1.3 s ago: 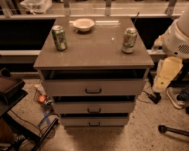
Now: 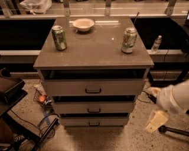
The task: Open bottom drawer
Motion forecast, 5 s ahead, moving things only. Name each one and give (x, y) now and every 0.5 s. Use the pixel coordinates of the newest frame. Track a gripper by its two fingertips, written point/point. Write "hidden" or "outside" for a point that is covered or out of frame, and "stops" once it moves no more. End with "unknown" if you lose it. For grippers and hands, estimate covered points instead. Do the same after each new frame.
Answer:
robot gripper: (149, 89)/(148, 130) (150, 103)/(143, 143) (154, 108)/(144, 148) (154, 110)/(142, 148) (144, 114)/(130, 149) (134, 117)/(121, 147) (129, 118)/(116, 144) (125, 118)/(113, 143) (122, 117)/(110, 141) (121, 115)/(109, 138) (120, 114)/(110, 135)

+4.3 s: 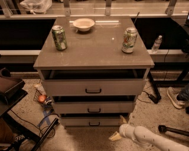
robot gripper: (121, 116)/(109, 139) (120, 114)/(110, 136) (119, 114)/(109, 134) (117, 116)/(111, 130) (118, 121)/(117, 126) (119, 127)/(118, 130) (115, 124)/(115, 127) (115, 117)/(113, 125) (117, 114)/(112, 133) (117, 114)/(112, 133) (115, 114)/(110, 131)

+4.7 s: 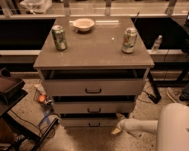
gray drawer with black handle: (94, 121) (94, 121) (94, 121) (94, 121) (94, 121) (94, 122) (94, 124) (94, 125) (94, 126) stops
robot gripper: (117, 114)/(112, 133) (114, 114)/(110, 129) (113, 114)/(107, 130) (110, 114)/(106, 130) (108, 115)/(106, 126) (108, 118)/(108, 126) (109, 121)/(109, 128) (109, 123)/(109, 130) (111, 125)/(111, 133) (111, 126)/(111, 133) (111, 127)/(111, 134)

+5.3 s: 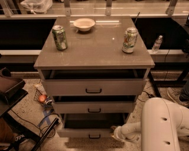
robot gripper: (111, 127)/(111, 135) (112, 128)/(111, 135) (112, 128)/(111, 135) (112, 128)/(111, 135) (112, 128)/(111, 135) (112, 128)/(111, 137) (116, 121)/(111, 147) (116, 122)/(111, 146) (115, 127)/(112, 142) (116, 130)/(114, 140) (116, 133)/(114, 143)

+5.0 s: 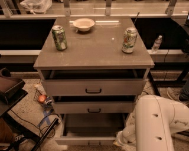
gray drawer with black handle: (94, 130) (94, 132) (94, 133) stops
robot gripper: (116, 133)/(114, 143) (117, 136)/(115, 146) (118, 138)/(116, 149) (118, 141)/(117, 150) (119, 143)/(118, 150) (120, 141)/(118, 150) (122, 137)/(119, 150) (123, 134)/(119, 150) (122, 131)/(119, 150) (117, 134)/(116, 145) (114, 137)/(114, 142)

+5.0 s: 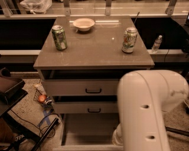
gray drawer with black handle: (94, 135) (94, 135) (94, 135) (94, 135) (94, 135) (94, 135) (94, 135) (94, 137) (94, 140) stops
robot gripper: (114, 137)/(114, 142) (114, 137)/(114, 141) (113, 130)/(113, 134) (113, 128)/(113, 132) (111, 129)/(111, 133) (110, 133)/(109, 136) (110, 138)/(110, 141) (112, 143)/(112, 146) (116, 147)/(116, 150) stops

